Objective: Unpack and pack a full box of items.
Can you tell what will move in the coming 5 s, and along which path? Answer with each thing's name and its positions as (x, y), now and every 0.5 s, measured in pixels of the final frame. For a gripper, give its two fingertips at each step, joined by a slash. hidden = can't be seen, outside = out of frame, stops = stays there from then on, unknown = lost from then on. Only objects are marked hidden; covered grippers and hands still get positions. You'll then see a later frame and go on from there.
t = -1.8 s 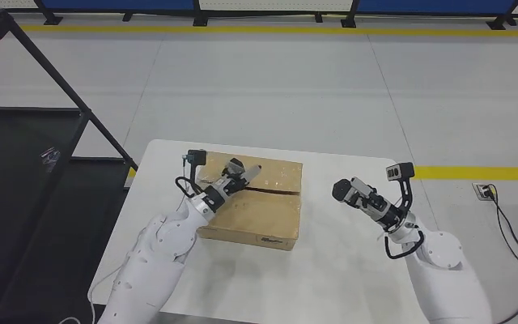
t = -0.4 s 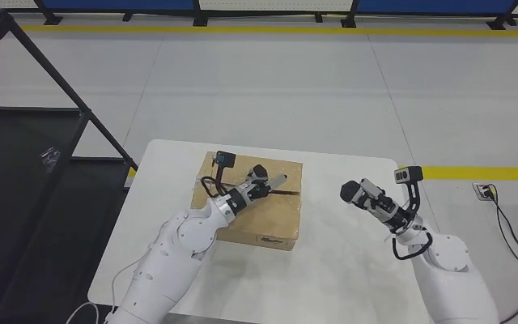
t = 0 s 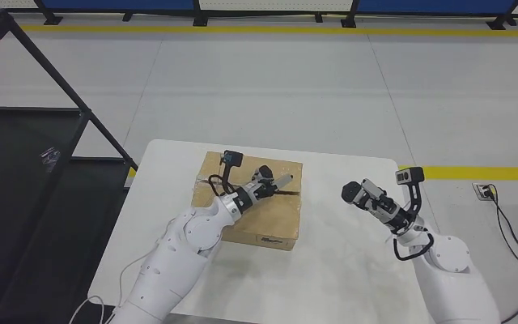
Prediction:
robot's left gripper: (267, 171)/(291, 176) (276, 173)/(301, 180) (283, 173)/(309, 181) (285, 167)/(309, 179) (178, 145)/(185, 158) (142, 169)/(155, 173) (139, 171)/(147, 176) (140, 174)/(148, 178) (134, 181)/(149, 183) stops
robot's right gripper: (366, 182)/(344, 187) (370, 181)/(347, 187) (371, 180)/(347, 187) (370, 181)/(347, 187) (334, 176)/(329, 177) (284, 184)/(306, 181) (283, 180)/(285, 180) (283, 165)/(289, 165) (264, 172)/(265, 173) (276, 176)/(276, 176) (285, 177)/(285, 178)

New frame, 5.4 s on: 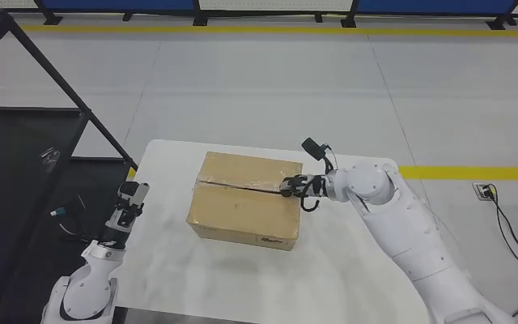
robot's left gripper: (133, 184)/(145, 185) (132, 185)/(144, 185) (125, 187)/(136, 186) (121, 188)/(130, 186) (116, 191)/(123, 188) (112, 196)/(117, 193) (112, 198)/(117, 195) (113, 196)/(119, 193) (121, 194)/(127, 190) (127, 192)/(135, 189) (130, 191)/(140, 188)
robot's right gripper: (279, 186)/(279, 186) (270, 186)/(270, 187) (254, 183)/(254, 183) (240, 185)/(240, 185) (222, 181)/(222, 181) (205, 177)/(205, 177) (197, 181)/(197, 181) (209, 183)/(209, 183) (226, 183)/(226, 184) (242, 185)/(242, 185) (257, 181)/(257, 181)

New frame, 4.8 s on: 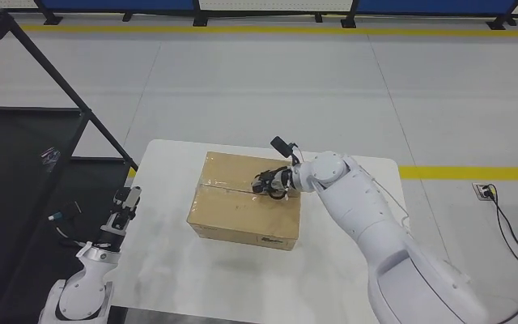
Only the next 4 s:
robot's left gripper: (128, 192)/(137, 189) (132, 191)/(142, 188) (135, 190)/(146, 187) (136, 189)/(147, 186) (137, 189)/(148, 186) (136, 189)/(147, 186) (135, 187)/(145, 185) (132, 182)/(141, 179) (130, 180)/(141, 178)
robot's right gripper: (251, 183)/(251, 183) (263, 181)/(263, 181) (268, 181)/(269, 181) (280, 182)/(280, 182) (295, 191)/(295, 191) (299, 180)/(299, 180) (298, 187)/(298, 188) (311, 174)/(312, 174) (313, 164)/(322, 182)

